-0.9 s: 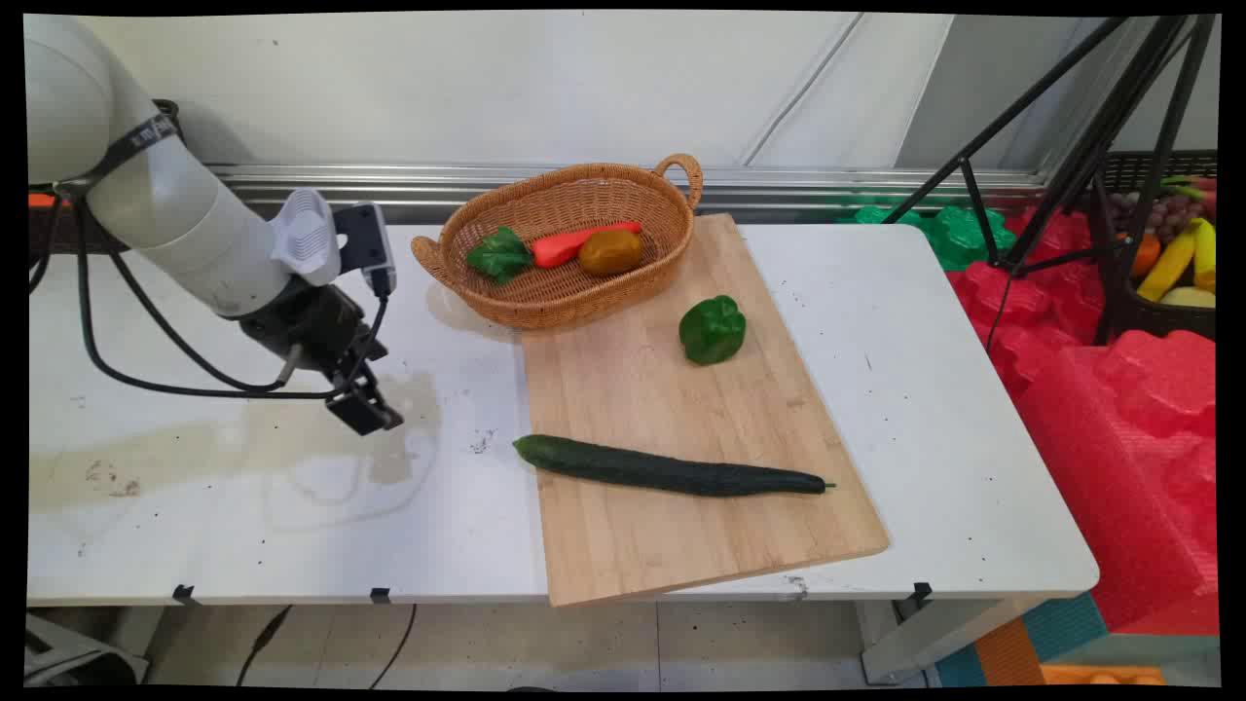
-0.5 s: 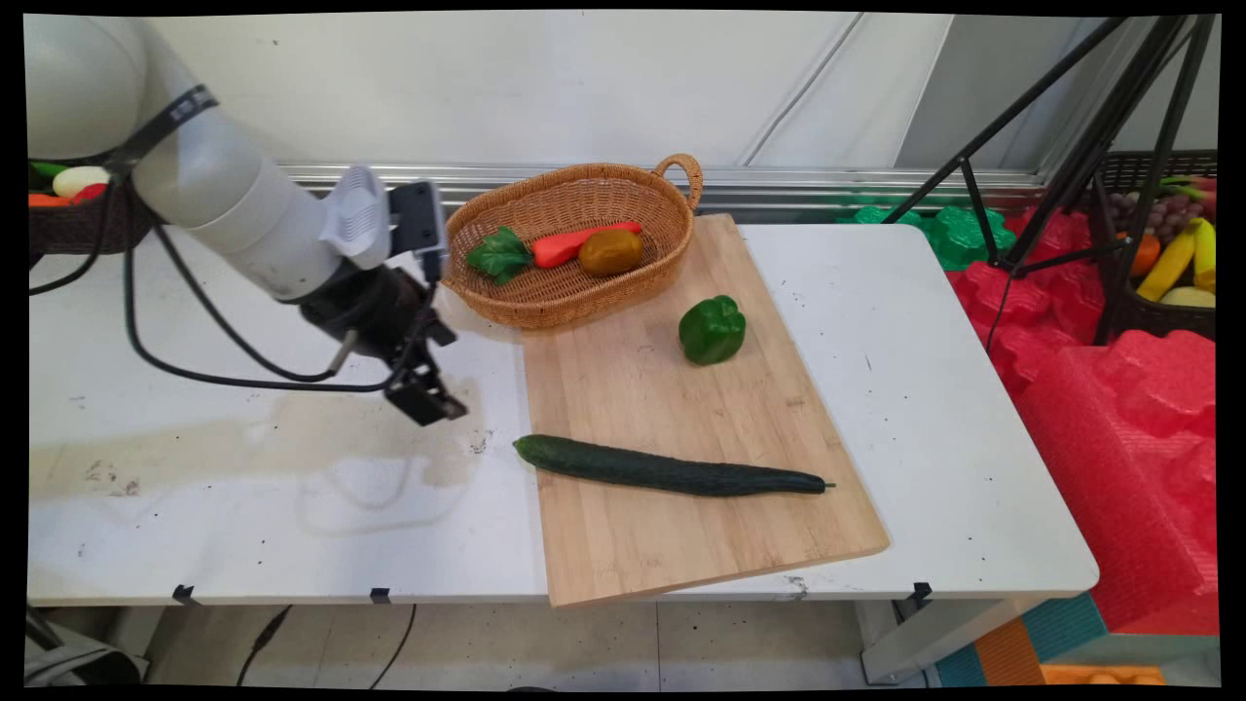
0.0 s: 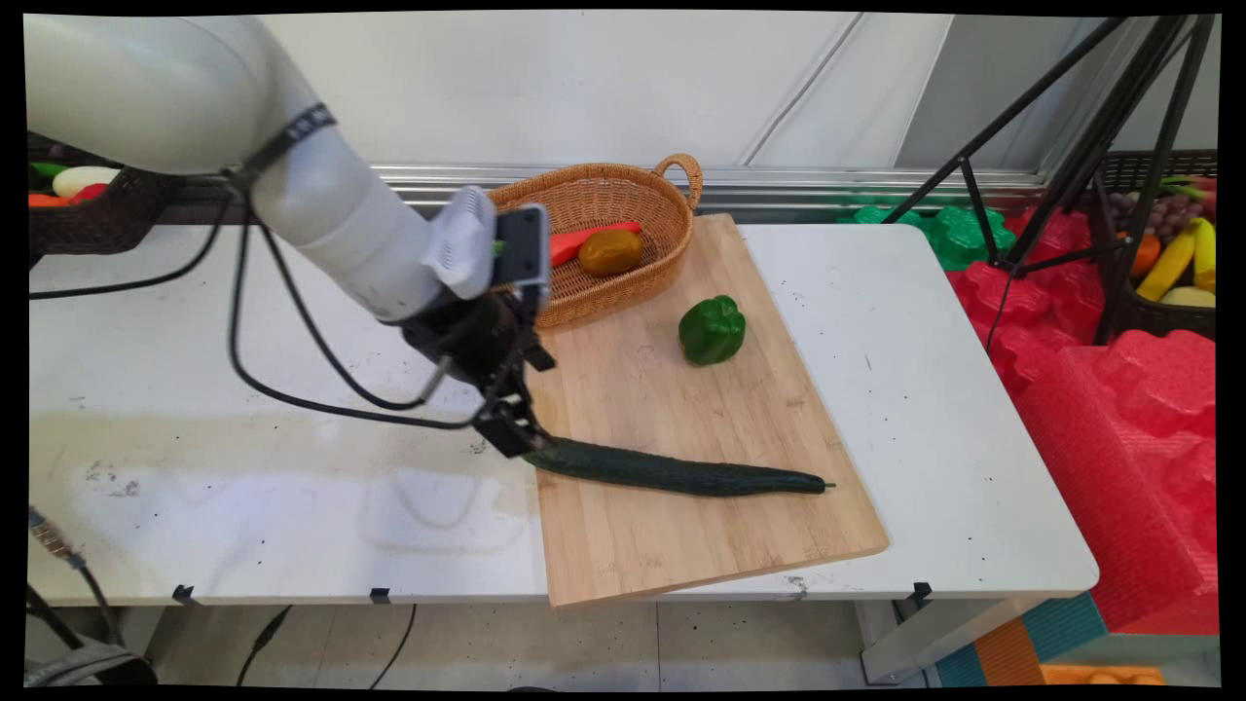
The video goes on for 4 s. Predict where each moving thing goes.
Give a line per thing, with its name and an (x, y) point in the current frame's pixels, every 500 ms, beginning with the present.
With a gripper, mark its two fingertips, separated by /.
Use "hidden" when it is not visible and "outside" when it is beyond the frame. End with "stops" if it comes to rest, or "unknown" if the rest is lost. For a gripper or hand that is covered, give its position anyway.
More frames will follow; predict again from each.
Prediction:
long green cucumber: (668, 471) (668, 471) (668, 471) (670, 443) (675, 360) (681, 276) (656, 196) (625, 205) (609, 232)
robot gripper: (541, 446)/(551, 364) (576, 462)/(585, 395) (611, 478)/(620, 427) (638, 461)/(645, 421) (648, 379)/(653, 341) (657, 296)/(661, 261) (638, 215)/(630, 184) (618, 221)/(605, 195) (609, 244)/(595, 219)

